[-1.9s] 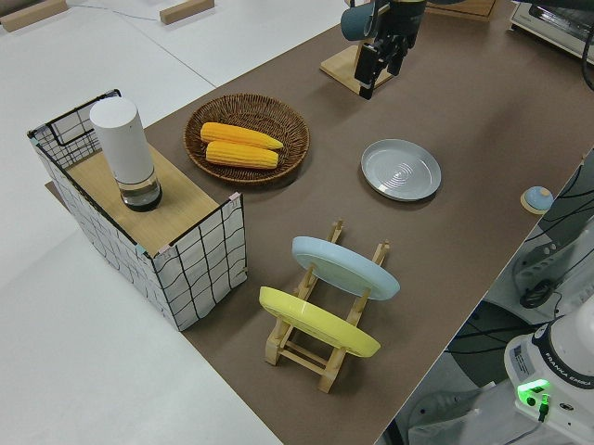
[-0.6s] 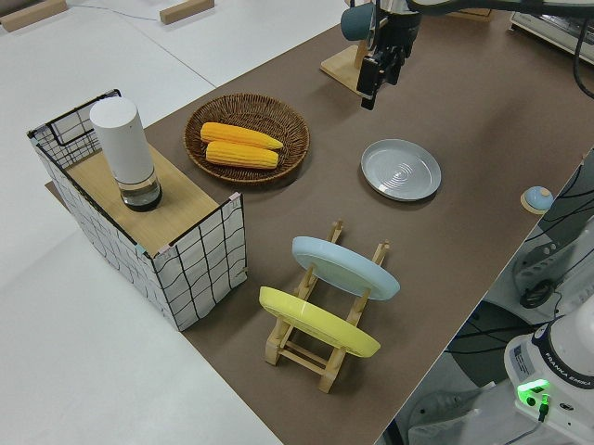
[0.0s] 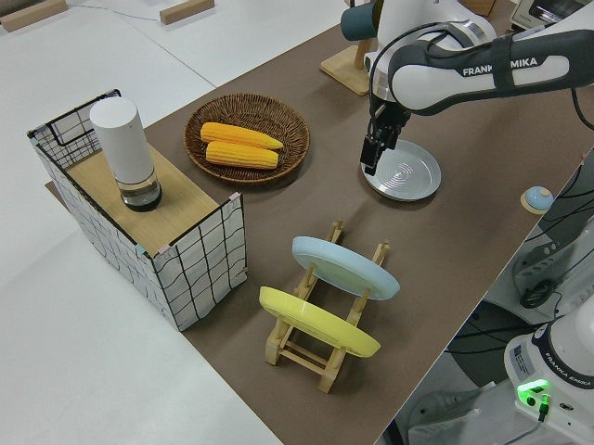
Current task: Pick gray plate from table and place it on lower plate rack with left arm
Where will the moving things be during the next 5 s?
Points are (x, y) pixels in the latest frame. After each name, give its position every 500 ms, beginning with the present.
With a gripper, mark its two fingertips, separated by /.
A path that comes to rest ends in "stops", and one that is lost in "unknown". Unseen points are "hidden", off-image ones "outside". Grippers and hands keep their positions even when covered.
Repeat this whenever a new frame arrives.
gray plate: (401, 170) (401, 170) (401, 170) (401, 169) (401, 168) (403, 162) (410, 148) (413, 139) (410, 141) (407, 143) (395, 170)
robot gripper: (369, 172)/(390, 148) (378, 182)/(395, 159) (386, 192)/(401, 170) (393, 200)/(405, 180) (393, 196)/(400, 185) (396, 187)/(398, 181) (402, 165)/(404, 160) (405, 149)/(407, 143) (403, 141)/(405, 136) (401, 134)/(403, 129) (392, 157)/(394, 153)

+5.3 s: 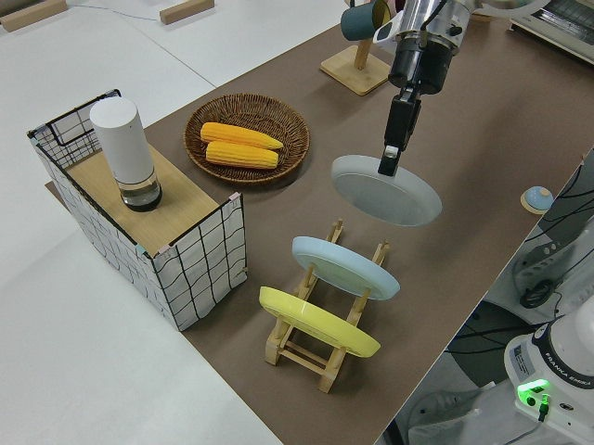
gray plate: (386, 190) (378, 203) (370, 215) (363, 226) stops
robot gripper: (386, 173)/(388, 170) (380, 189)/(382, 185) (375, 204)/(377, 200) (371, 215)/(374, 211) (373, 210)/(380, 201) (374, 185)/(382, 177) (378, 161)/(387, 149) (383, 138)/(395, 119) (381, 117)/(398, 94) (377, 97)/(397, 72) (374, 82)/(397, 57)

